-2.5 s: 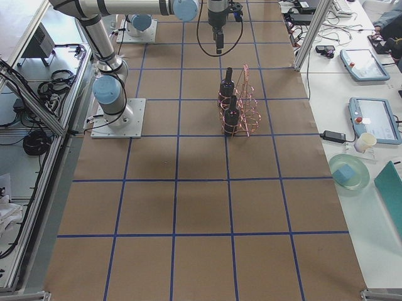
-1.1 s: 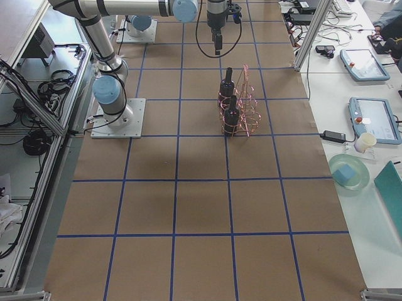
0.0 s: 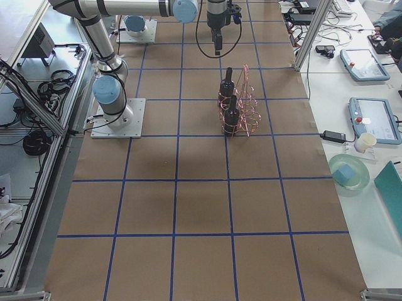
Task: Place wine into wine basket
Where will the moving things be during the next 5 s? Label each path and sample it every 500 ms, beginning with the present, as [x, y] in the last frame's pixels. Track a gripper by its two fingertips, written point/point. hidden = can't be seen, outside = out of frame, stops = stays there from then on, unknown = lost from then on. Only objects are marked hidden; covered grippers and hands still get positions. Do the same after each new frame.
dark wine bottle: [225, 9] [215, 23] [204, 36] [197, 44] [192, 49] [189, 50] stops
robot's left gripper: outside [219, 3]/[219, 5] [208, 18]/[207, 21] [198, 30]/[197, 33] [194, 33]/[193, 36] [191, 35]/[190, 39] [192, 35]/[190, 38] [197, 20]/[194, 28] outside/[209, 6] outside outside
robot's right gripper: [215, 43]/[217, 55] [215, 43]/[218, 56] [215, 43]/[218, 56] [214, 44]/[217, 56] [214, 44]/[217, 56] [214, 44]/[217, 56] [214, 44]/[217, 56] [214, 43]/[217, 56] [210, 38]/[212, 51] [199, 25]/[199, 36] [189, 22]/[189, 32]

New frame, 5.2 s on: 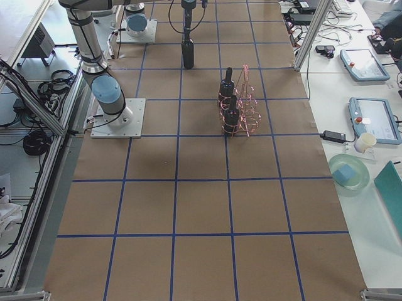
dark wine bottle: [188, 51] [188, 51] [188, 51] [188, 51] [188, 51] [188, 51] [188, 50] [188, 49] [193, 49] [198, 48] [205, 51]
robot's right gripper: [189, 24]/[188, 33] [188, 28]/[187, 37] [186, 31]/[187, 40] [187, 31]/[188, 39] [188, 31]/[189, 40] [187, 33]/[188, 41] [187, 35]/[187, 40] [187, 35]/[187, 38] [191, 29]/[191, 33] [198, 23]/[197, 27] [206, 40]/[206, 44]

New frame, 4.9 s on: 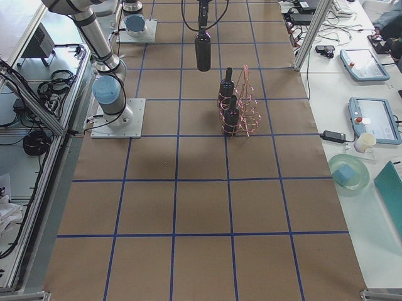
dark wine bottle: [203, 48] [213, 64] [222, 76] [229, 81] [233, 85] [233, 87] [233, 89] [234, 90] [234, 92] [235, 94] [235, 97]
robot's right gripper: [204, 33]/[204, 37] [212, 53]/[212, 58] [224, 57]/[225, 62] [233, 62]/[234, 67] [234, 67]/[235, 72] [233, 69]/[234, 74] [235, 71]/[236, 76] [235, 73]/[236, 78] [237, 75]/[238, 81] [237, 81]/[238, 86] [238, 84]/[239, 89]

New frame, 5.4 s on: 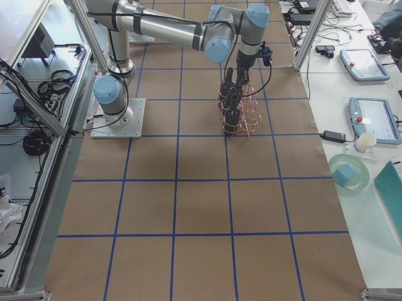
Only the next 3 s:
robot's right gripper: [238, 83]/[239, 88] [237, 84]/[238, 89] [235, 87]/[236, 92] [235, 89]/[236, 94] [236, 81]/[238, 93] [224, 53]/[226, 67] [210, 31]/[211, 43]

